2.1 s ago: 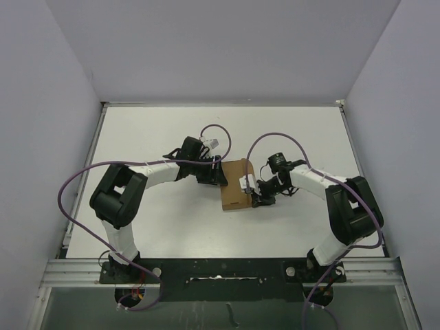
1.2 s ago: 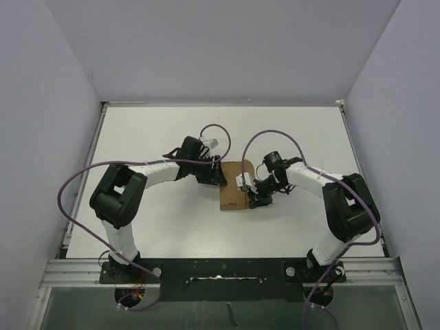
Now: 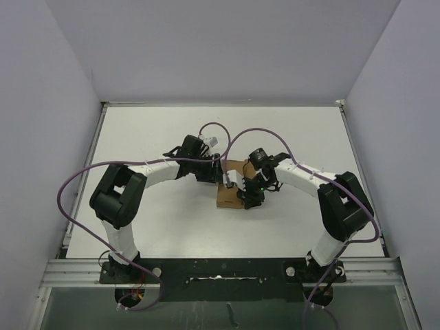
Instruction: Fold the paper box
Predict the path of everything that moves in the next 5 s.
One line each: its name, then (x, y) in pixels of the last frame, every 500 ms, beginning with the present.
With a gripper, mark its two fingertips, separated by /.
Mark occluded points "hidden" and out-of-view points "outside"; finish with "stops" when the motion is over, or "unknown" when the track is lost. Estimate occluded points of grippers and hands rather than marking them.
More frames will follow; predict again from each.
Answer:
robot's left gripper: (216, 181)/(225, 181) (216, 181)/(225, 182) (216, 182)/(226, 182) (216, 182)/(226, 182) (217, 182)/(226, 182) (218, 182)/(228, 183) (203, 161)/(213, 163) (209, 212)/(211, 213) (210, 205)/(212, 205) (201, 190)/(204, 190) (216, 168)/(220, 168)
robot's right gripper: (245, 208)/(245, 204) (253, 195)/(253, 194) (262, 192)/(262, 192) (257, 199)/(257, 199) (248, 200)/(248, 200) (246, 202)/(246, 201) (257, 183)/(258, 180) (247, 159)/(248, 158) (244, 164)/(245, 163) (253, 173)/(253, 172) (260, 199)/(260, 198)

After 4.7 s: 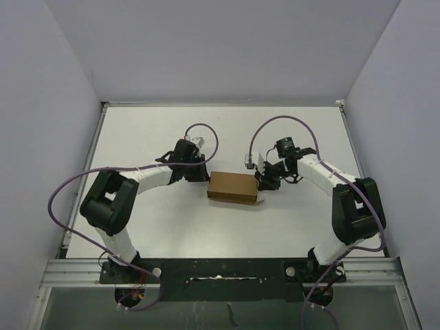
robot's left gripper: (206, 179)/(209, 179) (214, 163)/(221, 164) (193, 185)/(209, 182) (204, 200)/(220, 188) (211, 193)/(224, 179) (212, 195)/(222, 184) (213, 193)/(221, 183) stops
robot's right gripper: (258, 189)/(258, 188) (261, 195)/(261, 193) (259, 215)/(255, 199) (258, 221)/(251, 209) (258, 220)/(252, 209) (259, 222)/(253, 212) (259, 225)/(252, 215) (255, 219)/(250, 212) (254, 216)/(250, 209) (253, 218)/(249, 212) (251, 215)/(249, 213)

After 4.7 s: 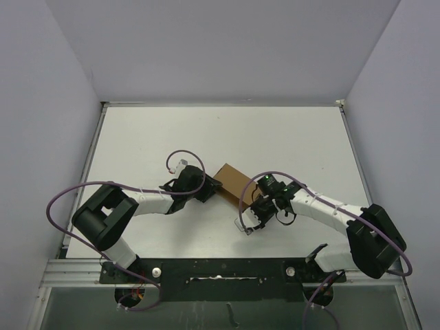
robot's right gripper: (252, 217)/(249, 213) (249, 213)/(247, 212) (247, 213)/(246, 212) (243, 215)/(242, 214) (242, 215)/(241, 214) (240, 215)/(239, 214) (238, 216)/(237, 215) (237, 218)/(235, 217) stops

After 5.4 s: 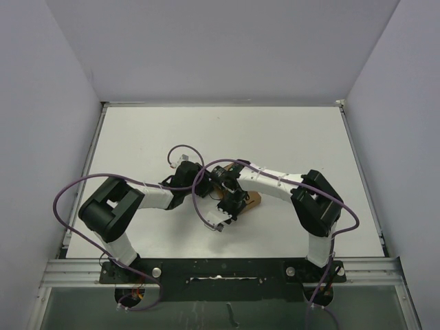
robot's left gripper: (216, 187)/(221, 180) (216, 187)/(221, 180) (216, 187)/(221, 180) (216, 187)/(221, 180) (216, 187)/(221, 180) (216, 187)/(220, 180) (215, 187)/(221, 180) (215, 188)/(221, 180) (213, 190)/(222, 179) (213, 197)/(225, 184) (218, 213)/(233, 198)
robot's right gripper: (233, 217)/(232, 217) (232, 218)/(231, 217) (233, 218)/(231, 217) (233, 218)/(232, 217) (233, 218)/(232, 216) (235, 216)/(234, 215) (238, 215)/(234, 211) (248, 197)/(245, 183) (256, 184)/(261, 177) (253, 188)/(257, 185) (251, 189)/(256, 185)

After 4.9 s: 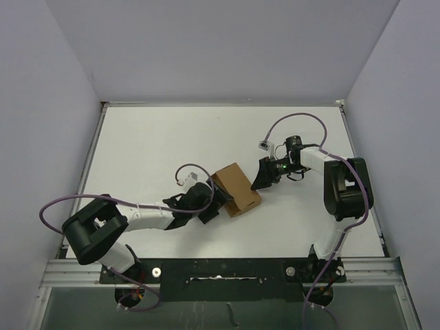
robot's left gripper: (217, 212)/(232, 198) (224, 211)/(237, 198) (230, 209)/(239, 199) (223, 211)/(237, 199) (228, 212)/(240, 202) (234, 208)/(240, 203) (231, 208)/(242, 199) (204, 191)/(218, 181) (209, 175)/(219, 169) (212, 177)/(218, 173) (213, 177)/(220, 172)

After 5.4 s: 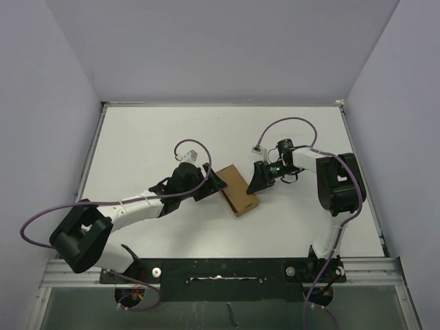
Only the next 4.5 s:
robot's left gripper: (213, 191)/(226, 185) (226, 217)/(238, 210) (231, 215)/(240, 209) (239, 210)/(241, 209) (230, 213)/(245, 207) (209, 203)/(227, 199) (211, 200)/(227, 195) (220, 192)/(235, 186) (222, 194)/(236, 187) (224, 195)/(239, 187)

